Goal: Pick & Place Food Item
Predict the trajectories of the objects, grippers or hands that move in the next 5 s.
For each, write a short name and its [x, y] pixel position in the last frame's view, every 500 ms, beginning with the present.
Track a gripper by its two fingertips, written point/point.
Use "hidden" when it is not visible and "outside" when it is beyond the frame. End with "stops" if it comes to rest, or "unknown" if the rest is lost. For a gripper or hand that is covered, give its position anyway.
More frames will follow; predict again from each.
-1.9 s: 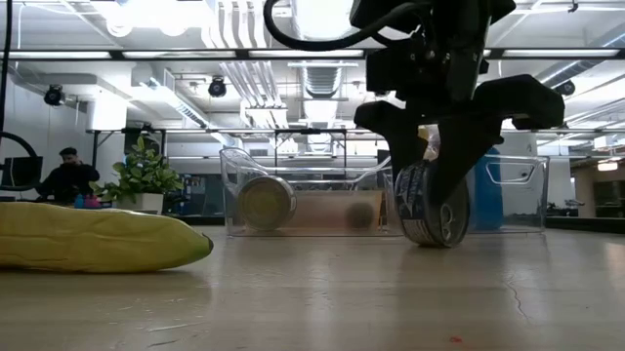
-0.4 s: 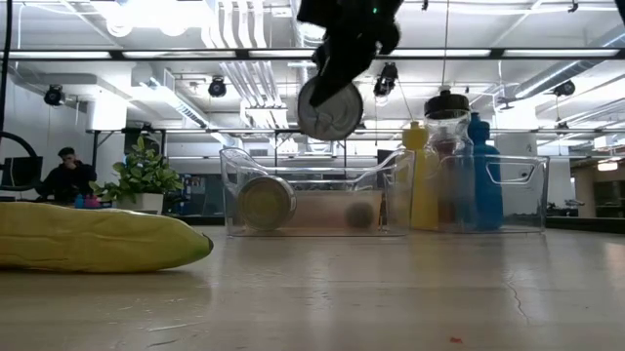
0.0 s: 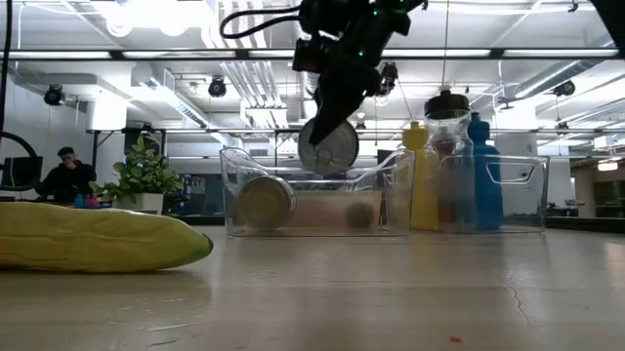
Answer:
silver pull-tab can with dark label: [328, 145] [330, 168] [332, 191] [322, 200] stops
robot's left gripper: outside outside outside outside outside outside outside outside outside [115, 9]/outside [76, 104]/outside
robot's right gripper: [313, 141]/[312, 142] [315, 185]/[314, 185] [317, 188]/[315, 188] [317, 189]/[315, 188] [318, 190]/[316, 188] [320, 191]/[318, 189] [325, 167]/[322, 168] [328, 92]/[322, 101] [352, 28]/[327, 47] [364, 4]/[332, 32] [361, 3]/[332, 32]

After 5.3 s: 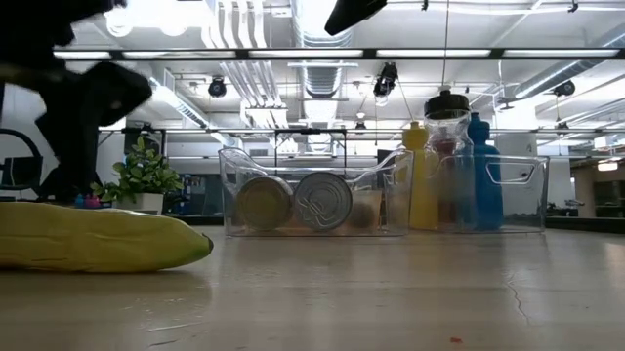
yellow toy banana: [86, 237] [84, 238] [109, 174] [175, 104] [255, 65] [292, 124] [305, 162] [304, 189] [303, 217] stops
robot's left gripper: [82, 183]/outside [64, 234]/outside [50, 222]/[25, 223] [163, 52]/[153, 47] [247, 63]/[246, 60] [294, 123]/[293, 122] [300, 156]/[300, 155] [295, 162]/[295, 161] [294, 162]/[294, 161] [262, 104]/[258, 100] [201, 81]/[192, 72]
robot's right gripper: [360, 3]/[332, 31] [362, 1]/[331, 32] [362, 2]/[332, 32] outside/[345, 14] outside outside stops

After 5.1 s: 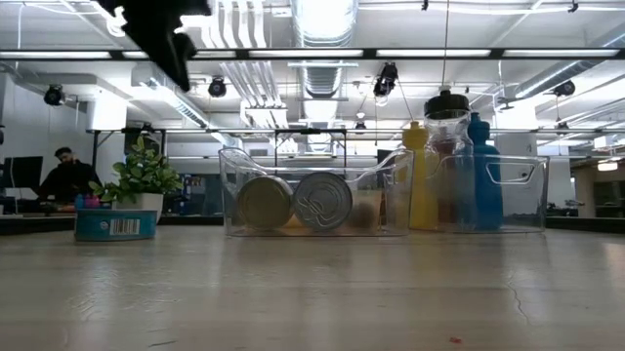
teal tuna can: [115, 225] [115, 225] [115, 225] [115, 225] [115, 225] [115, 225] [125, 226] [157, 229] [188, 231] [215, 234] [221, 235]
robot's left gripper: [188, 91]/[177, 82] [139, 164]/[131, 162] [137, 195]/[131, 194] [131, 211]/[125, 210] [138, 209]/[131, 207] [135, 216]/[124, 216] [144, 215]/[133, 215] [162, 219]/[147, 219] [194, 228]/[176, 229] [244, 217]/[224, 218] [240, 182]/[222, 179]

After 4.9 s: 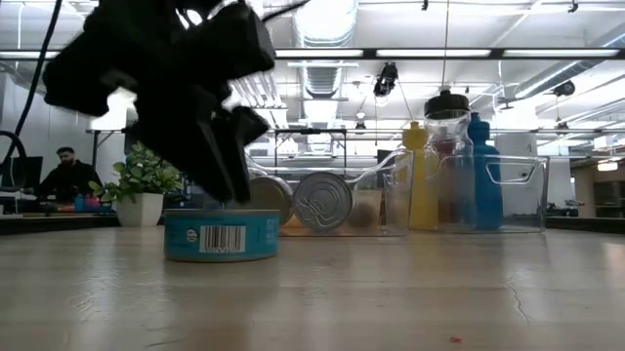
robot's left gripper: [244, 200]/[224, 199] [216, 92]/[198, 82] [187, 44]/[168, 32] [183, 31]/[165, 18] stops
robot's right gripper: outside outside outside outside/[329, 20] [347, 19]/[321, 50] [320, 109]/[310, 112] [289, 141]/[289, 141] [255, 199]/[255, 199] [258, 196]/[258, 196] [264, 203]/[264, 203] [265, 205]/[265, 205]

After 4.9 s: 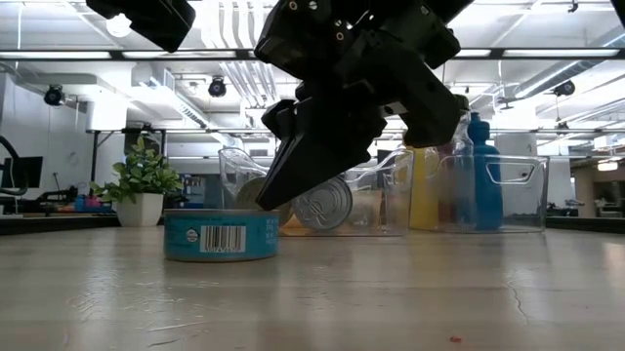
teal tuna can: [221, 235] [221, 235] [221, 235] [218, 235] [216, 235] [214, 233] [233, 222] [256, 210] [279, 198] [291, 198] [304, 198]
robot's right gripper: [264, 203]/[264, 203] [275, 215]/[275, 215] [261, 195]/[261, 195] [264, 206]/[264, 206] [255, 198]/[255, 198] [256, 215]/[256, 215] [278, 237]/[278, 237] [282, 241]/[282, 241] [291, 242]/[291, 242] [331, 183]/[331, 183] [357, 106]/[357, 106]

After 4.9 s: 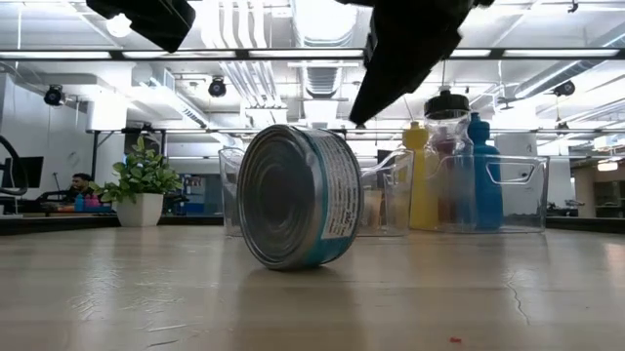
teal tuna can: [300, 198] [318, 197] stops
robot's right gripper: [356, 119]/[356, 119] [384, 50]/[384, 50] [405, 53]/[405, 53] [387, 40]/[387, 41] [382, 37]/[382, 37] [380, 42]/[380, 42] [336, 41]/[336, 42] [303, 50]/[303, 50] [305, 79]/[307, 80] [302, 74]/[334, 92] [291, 92]/[349, 119]

